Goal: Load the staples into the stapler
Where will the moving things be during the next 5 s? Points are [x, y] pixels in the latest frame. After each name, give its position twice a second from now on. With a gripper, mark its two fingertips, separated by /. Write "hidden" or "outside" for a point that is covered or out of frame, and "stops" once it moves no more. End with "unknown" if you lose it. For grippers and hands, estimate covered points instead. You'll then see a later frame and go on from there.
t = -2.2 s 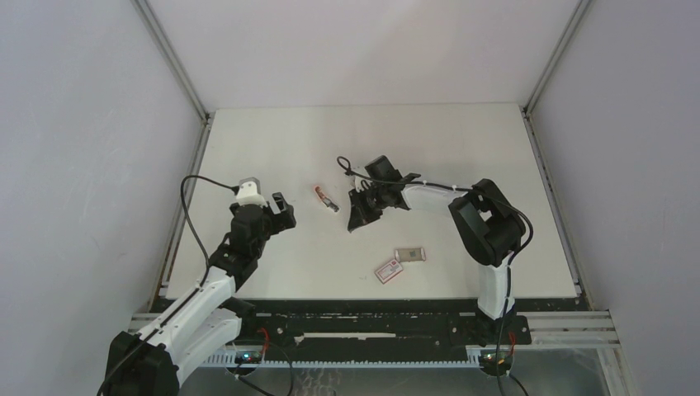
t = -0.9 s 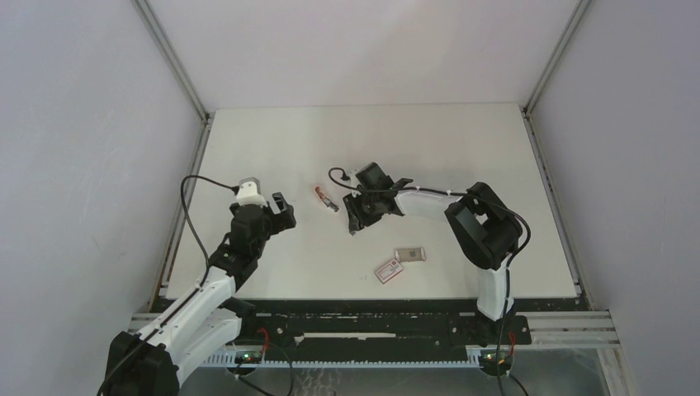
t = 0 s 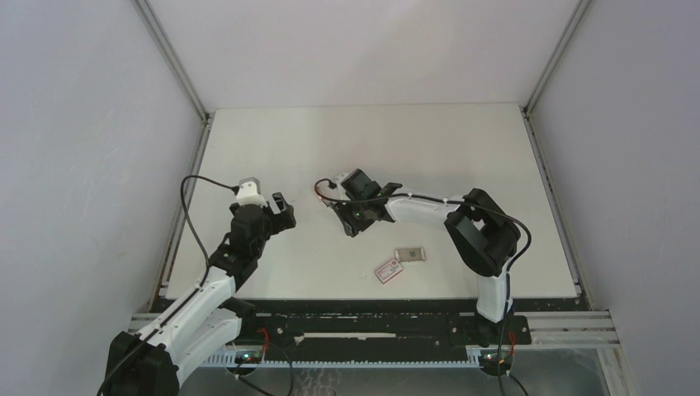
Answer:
red and white stapler: [326, 198] [326, 198] [326, 198] [326, 198] [326, 198] [326, 198] [328, 200] [338, 213] [350, 227] [353, 230] [355, 232]
robot's left gripper: [263, 213]/[291, 207] [263, 213]/[291, 207] [263, 213]/[291, 207] [263, 213]/[290, 207] [280, 205]/[307, 201] [306, 184]/[329, 185] [319, 186]/[329, 187] [325, 188]/[328, 189] [346, 210]/[349, 212] [354, 219]/[358, 220] [349, 219]/[357, 222]
robot's right gripper: [347, 233]/[356, 226] [346, 232]/[353, 227] [347, 232]/[351, 229] [350, 231]/[351, 230] [356, 227]/[357, 225] [371, 227]/[373, 226] [369, 227]/[371, 226] [370, 226]/[371, 225] [364, 228]/[365, 227] [357, 234]/[359, 232] [358, 234]/[360, 233]

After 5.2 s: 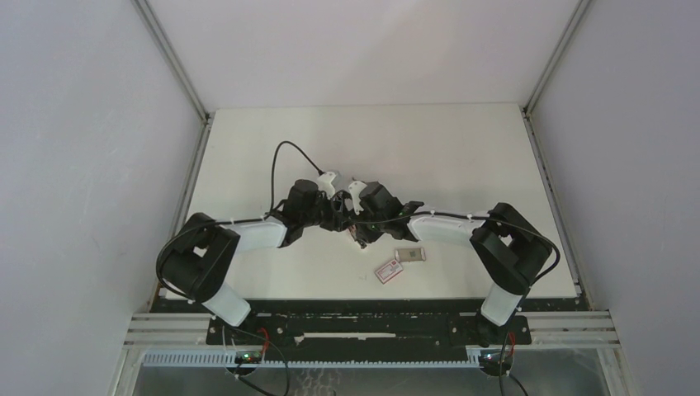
robot's left gripper: [348, 218]/[356, 221] [345, 214]/[356, 217] [322, 206]/[340, 208] [287, 202]/[308, 197] stops

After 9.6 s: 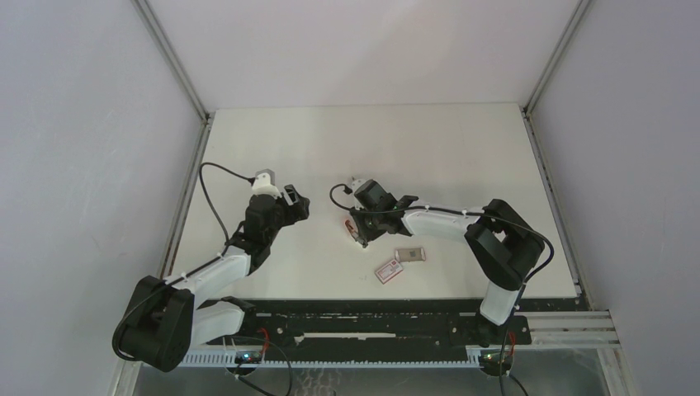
strip of staples: hidden hidden hidden hidden hidden hidden hidden hidden [371, 213] [362, 222] [360, 227]
robot's left gripper: [286, 205]/[307, 199] [286, 205]/[307, 199] [286, 205]/[307, 199] [283, 200]/[305, 195] [284, 200]/[305, 195] [283, 199]/[305, 194] [283, 199]/[305, 194] [301, 197]/[320, 195] [355, 226]/[364, 238] [368, 230]/[371, 241] [367, 231]/[369, 239]
robot's right gripper: [362, 235]/[365, 233] [360, 235]/[363, 233] [359, 235]/[362, 233] [376, 222]/[387, 217] [404, 253]/[417, 250] [407, 251]/[416, 249] [411, 250]/[414, 249] [398, 229]/[401, 228] [372, 212]/[374, 210] [361, 222]/[362, 220] [359, 227]/[360, 225]

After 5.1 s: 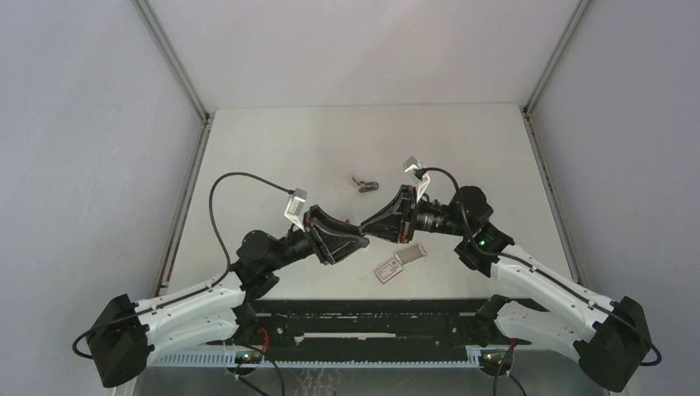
strip of staples: [360, 228] [360, 230] [364, 241] [369, 255] [372, 270] [372, 276] [372, 277] [372, 277] [372, 277] [372, 277] hidden
robot's left gripper: [367, 230]/[368, 238] [367, 233]/[367, 236] [368, 235]/[368, 237] [371, 252]/[372, 254] [372, 272]/[373, 274] [373, 278]/[373, 281] [373, 280]/[374, 282] [373, 280]/[374, 283] [373, 280]/[374, 283] [363, 255]/[371, 275] [328, 199]/[349, 198]
robot's right gripper: [359, 228]/[360, 226] [359, 230]/[359, 228] [361, 233]/[362, 226] [373, 234]/[376, 222] [375, 262]/[377, 251] [371, 273]/[372, 265] [370, 274]/[370, 270] [370, 276]/[370, 272] [369, 275]/[369, 273] [374, 262]/[374, 260] [391, 226]/[392, 225]

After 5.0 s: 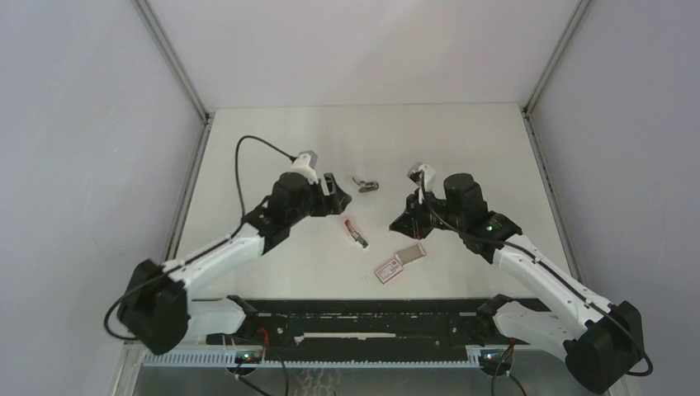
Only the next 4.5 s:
grey stapler: [365, 185] [365, 185] [365, 185] [364, 193] [368, 215] [376, 230] stops
robot's left gripper: [328, 198]/[349, 197] [344, 181]/[360, 178] [350, 180]/[360, 177] [353, 179]/[357, 179] [362, 200]/[366, 201] [373, 217]/[376, 219] [361, 200]/[378, 210] [298, 203]/[323, 204] [282, 205]/[308, 203] [281, 204]/[307, 202]
robot's right gripper: [391, 226]/[392, 224] [393, 222]/[395, 220] [395, 222]/[396, 221] [395, 222]/[397, 221] [393, 222]/[395, 221] [391, 231]/[393, 229] [389, 229]/[391, 228] [382, 234]/[384, 232] [378, 232]/[379, 231] [376, 230]/[378, 229]

